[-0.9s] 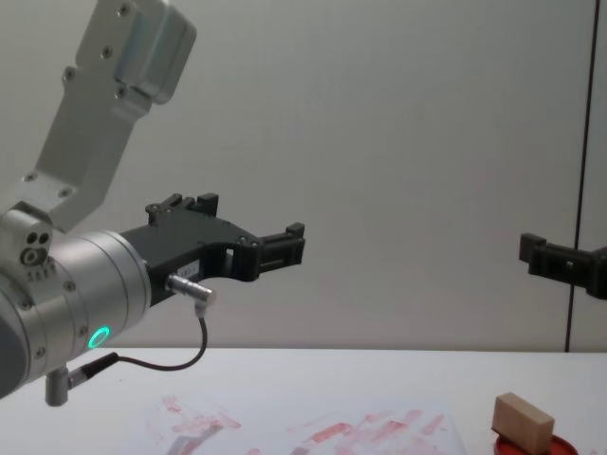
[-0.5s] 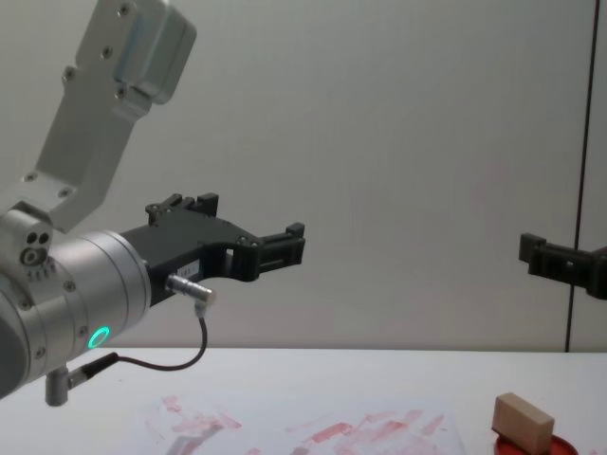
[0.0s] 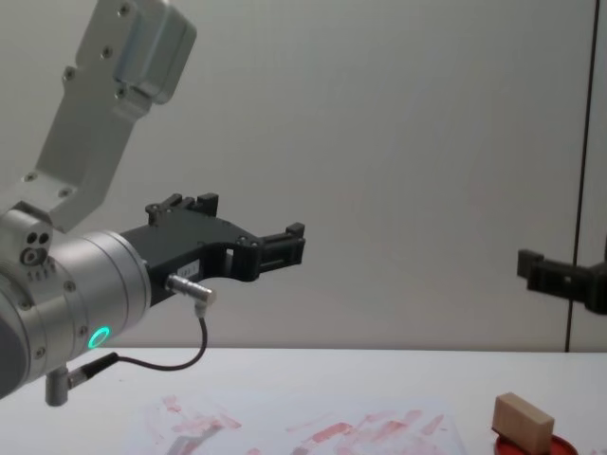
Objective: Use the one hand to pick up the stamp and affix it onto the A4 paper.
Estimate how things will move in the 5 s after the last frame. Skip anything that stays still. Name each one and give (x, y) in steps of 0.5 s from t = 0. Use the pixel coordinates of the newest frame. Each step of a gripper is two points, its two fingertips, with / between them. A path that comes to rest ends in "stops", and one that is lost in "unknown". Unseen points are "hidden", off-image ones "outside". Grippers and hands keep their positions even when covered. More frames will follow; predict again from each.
wooden block stamp: (523, 424) (523, 424) (523, 424) (523, 424) (517, 413) (512, 403) (480, 373) (446, 388) (439, 436) (439, 452) (441, 453)
robot's right gripper: (519, 263)/(601, 248) (515, 333)/(591, 312) (498, 384)/(568, 359) (478, 415)/(542, 390) (487, 416)/(522, 404) (496, 407)/(511, 402) (461, 356)/(476, 351) (423, 373)/(438, 366) (415, 426)/(431, 418) outside/(433, 450) outside

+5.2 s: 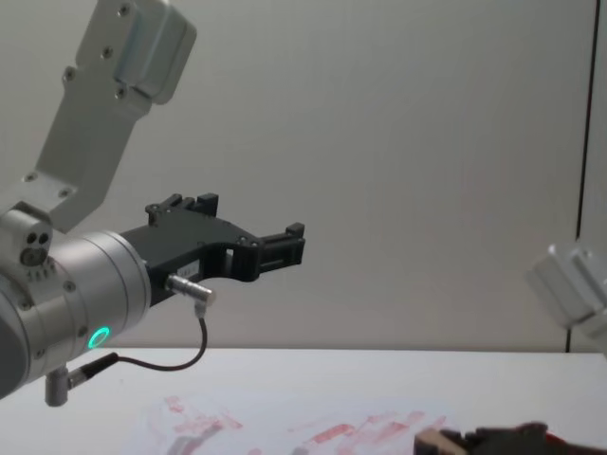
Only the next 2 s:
wooden block stamp: (441, 453) (468, 391) (508, 395) (528, 416) (532, 423)
robot's right gripper: (419, 453)/(434, 445) (445, 379)/(461, 372) (486, 384)/(501, 377) (507, 404)/(523, 397) (500, 415)/(535, 400)

